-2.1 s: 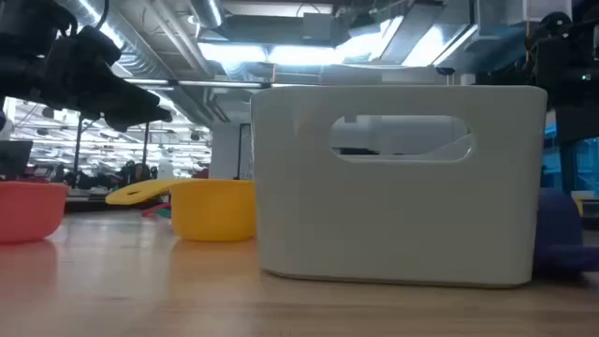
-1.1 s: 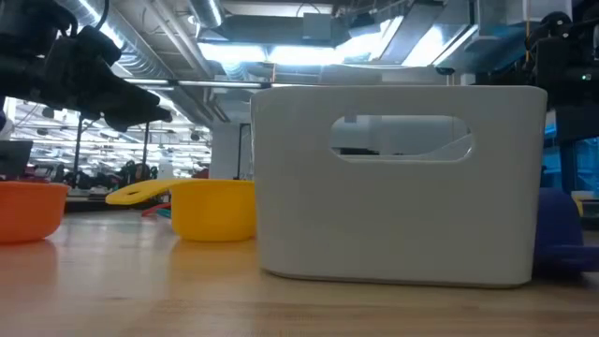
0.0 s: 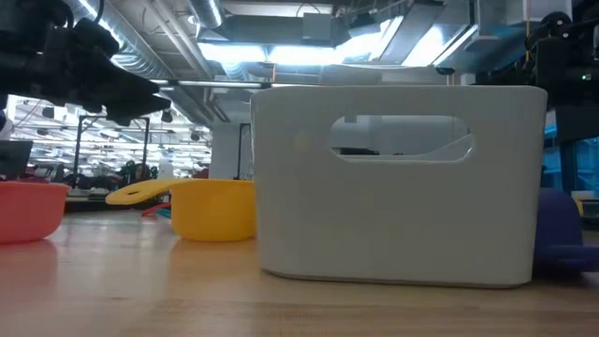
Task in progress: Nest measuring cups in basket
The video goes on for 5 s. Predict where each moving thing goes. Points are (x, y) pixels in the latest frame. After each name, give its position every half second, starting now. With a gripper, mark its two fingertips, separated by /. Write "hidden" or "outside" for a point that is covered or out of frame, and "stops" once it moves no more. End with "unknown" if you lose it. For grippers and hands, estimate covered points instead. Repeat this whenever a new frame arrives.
robot's left gripper: (170, 102)/(159, 88) (171, 106)/(160, 86) (173, 106)/(171, 80) (182, 87)/(179, 55) (176, 135)/(188, 114) (170, 159)/(190, 147) (154, 200)/(175, 198) (165, 205)/(188, 204) (161, 226)/(182, 231) stops

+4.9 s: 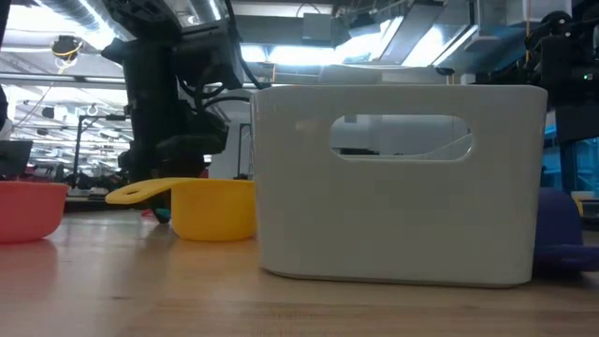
teal measuring cup: (217, 205) (217, 205) (217, 205) (218, 190) (219, 164) (228, 125) (263, 77) (280, 59) (287, 52) stops
robot's left gripper: (165, 226)/(181, 229) (167, 226)/(178, 229) (167, 226)/(177, 229) (170, 203)/(180, 201) (172, 171)/(182, 162) (183, 114)/(191, 91) (218, 81)/(225, 54) (238, 62)/(244, 33) (244, 57)/(249, 28) stops
robot's right gripper: (459, 94)/(459, 94) (459, 94)/(459, 94) (459, 94)/(459, 94) (459, 94)/(459, 94) (459, 94)/(459, 94) (459, 91)/(458, 92) (467, 55)/(460, 69) (461, 34)/(451, 48) (408, 7)/(398, 18) (348, 13)/(341, 20) (316, 47)/(316, 45)

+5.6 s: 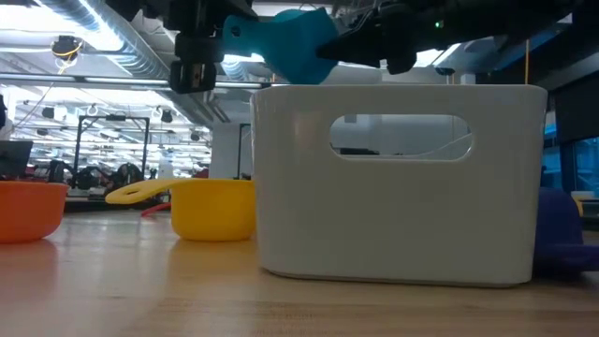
teal measuring cup: (287, 46) (287, 45) (293, 45) (302, 79) (307, 95) stops
robot's left gripper: (249, 49)/(254, 19) (249, 49)/(254, 19) (248, 50)/(253, 20) (259, 62)/(263, 36) (266, 71)/(270, 53) (269, 96)/(274, 82) (276, 88)/(282, 76) (280, 82)/(280, 81) stops
robot's right gripper: (316, 55)/(318, 53) (317, 54)/(318, 53) (317, 55)/(317, 54) (330, 87)/(331, 87) (332, 112)/(333, 113) stops

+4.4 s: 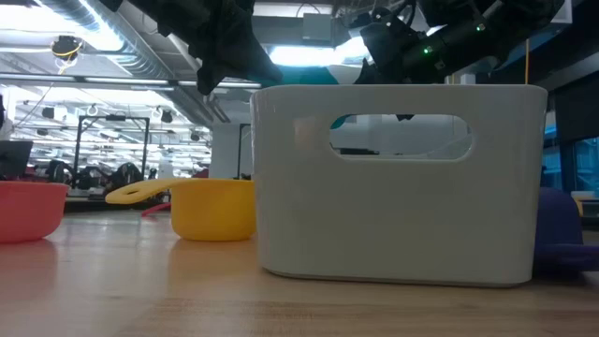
teal measuring cup: (307, 96) (307, 96) (307, 97) (307, 98) (306, 101) (271, 60) (223, 83) (210, 136) (198, 161) (185, 179) (179, 185)
robot's left gripper: (279, 82)/(279, 82) (279, 83)/(279, 82) (279, 83)/(279, 82) (279, 82)/(279, 82) (280, 78)/(280, 78) (233, 27)/(233, 27) (185, 57)/(185, 57) (177, 106)/(177, 106) (159, 151)/(159, 151) (160, 162)/(161, 156) (156, 169)/(161, 152)
robot's right gripper: (331, 111)/(332, 112) (330, 111)/(332, 113) (328, 107)/(334, 114) (343, 84)/(347, 93) (398, 51)/(398, 62) (409, 43)/(409, 54) (411, 48)/(410, 58) stops

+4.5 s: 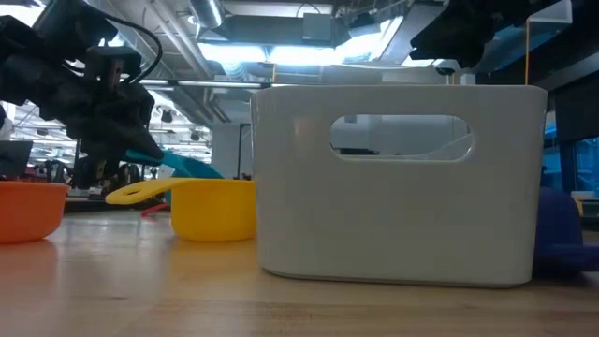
teal measuring cup: (185, 179) (179, 185) (173, 190) (168, 196) (163, 199) stops
robot's left gripper: (160, 162)/(161, 156) (156, 169)/(161, 152) (133, 184)/(139, 165) (117, 189)/(123, 169) (97, 198)/(109, 177) (71, 196)/(86, 174) (109, 109)/(115, 78) (231, 11)/outside (278, 31)/(279, 12) (251, 124)/(252, 115) (233, 159)/(231, 155)
robot's right gripper: (411, 48)/(410, 59) (411, 48)/(410, 59) (411, 48)/(410, 59) (411, 48)/(410, 59) (411, 48)/(410, 59) (411, 48)/(410, 59) (411, 48)/(410, 59) (411, 48)/(410, 59) (416, 39)/(412, 53) (420, 34)/(414, 49) (421, 36)/(415, 50)

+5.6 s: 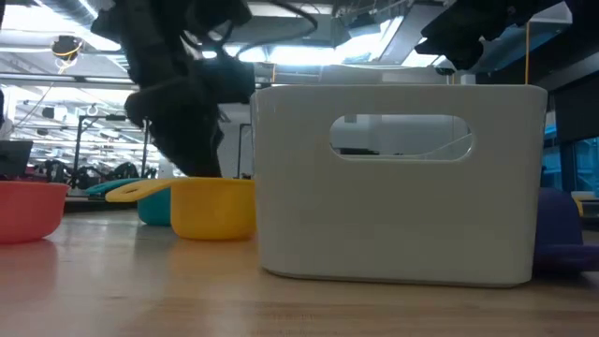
yellow measuring cup: (200, 207) (198, 207) (187, 207) (194, 194) (220, 101) (214, 80) (194, 37) (175, 51) (169, 114) (167, 153) (167, 171)
robot's left gripper: (221, 199)/(219, 200) (220, 204)/(218, 206) (220, 204)/(220, 204) (230, 191)/(230, 191) (257, 124)/(257, 124) (249, 104)/(249, 103) (223, 57)/(223, 57) (195, 70)/(195, 70) (191, 122)/(191, 122) (188, 158)/(188, 158) (190, 167)/(190, 167)
robot's right gripper: (422, 38)/(416, 53) (422, 38)/(416, 53) (422, 38)/(416, 53) (422, 38)/(416, 53) (422, 38)/(416, 52) (429, 29)/(418, 50) (432, 22)/(415, 55) (432, 22)/(415, 55) (436, 19)/(417, 54) (466, 15)/(429, 58) (480, 56)/(436, 95)

